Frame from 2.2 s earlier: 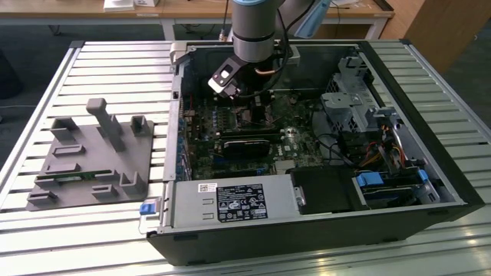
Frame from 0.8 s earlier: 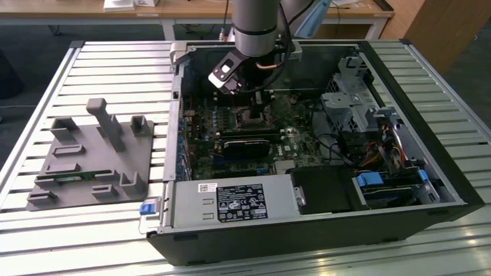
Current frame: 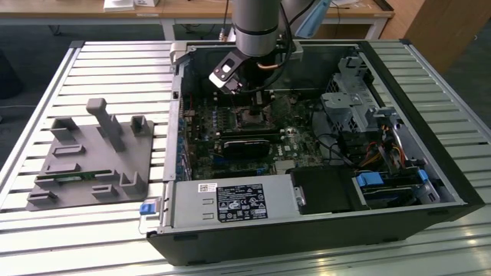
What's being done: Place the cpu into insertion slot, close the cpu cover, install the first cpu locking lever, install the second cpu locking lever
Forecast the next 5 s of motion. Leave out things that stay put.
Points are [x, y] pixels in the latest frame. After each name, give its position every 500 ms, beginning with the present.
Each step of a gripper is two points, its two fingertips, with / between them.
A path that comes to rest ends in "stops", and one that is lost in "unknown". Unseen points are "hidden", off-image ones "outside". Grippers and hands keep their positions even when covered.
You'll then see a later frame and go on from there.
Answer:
gripper: [254, 118]/[254, 118] [254, 118]/[254, 118] [254, 118]/[254, 117] [254, 117]/[254, 116] [254, 115]/[254, 115] [255, 113]/[255, 113] [255, 109]/[255, 109] [256, 105]/[255, 105] [256, 107]/[256, 107] [260, 107]/[260, 107] [264, 107]/[264, 107]

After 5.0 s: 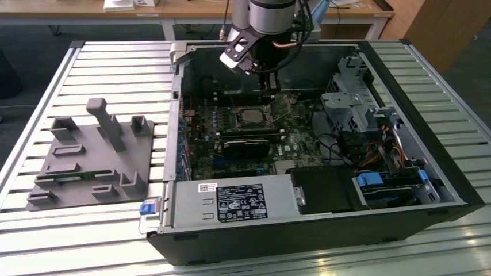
gripper: [264, 107]/[264, 107] [265, 105]/[265, 105] [270, 105]/[270, 104] [276, 104]/[276, 104] [279, 104]/[279, 104] [281, 104]/[281, 104] [285, 104]/[285, 104] [287, 104]/[287, 104] [291, 104]/[291, 104] [294, 104]/[294, 104] [296, 105]/[296, 105]

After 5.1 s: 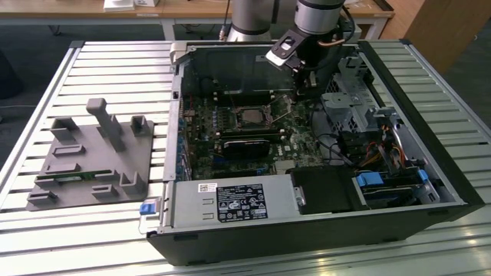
metal CPU locking lever: [282, 114] [282, 114] [281, 113] [281, 113] [279, 113] [274, 113] [269, 113] [265, 113] [260, 117] [255, 125] [255, 125]
gripper: [296, 105]/[296, 105] [296, 106]/[296, 106] [295, 107]/[295, 107] [293, 107]/[293, 107] [289, 106]/[289, 106] [283, 106]/[283, 106] [276, 107]/[276, 107] [271, 107]/[271, 107] [268, 108]/[268, 108] [263, 110]/[263, 110] [260, 111]/[260, 111]

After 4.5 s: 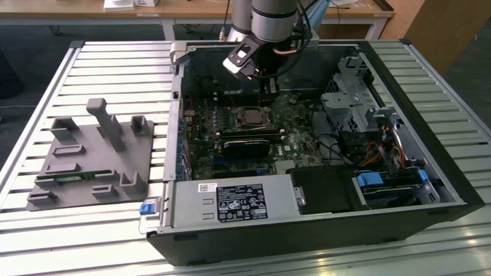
gripper: [263, 110]/[263, 110] [260, 111]/[260, 111] [255, 113]/[255, 112] [250, 114]/[250, 114] [248, 117]/[248, 116] [246, 118]/[246, 118] stops

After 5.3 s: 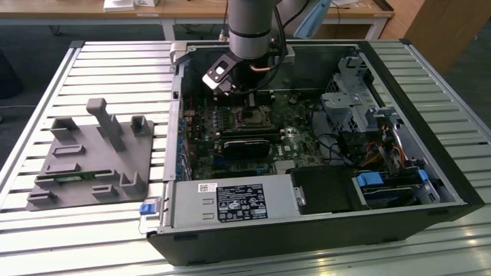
gripper: [246, 120]/[246, 120] [246, 118]/[246, 118] [248, 118]/[248, 117] [250, 118]/[250, 117] [251, 117]/[251, 117] [251, 117]/[251, 117] [252, 116]/[252, 116] [252, 113]/[252, 113] [252, 109]/[252, 109] [253, 104]/[253, 104] [253, 103]/[253, 103]

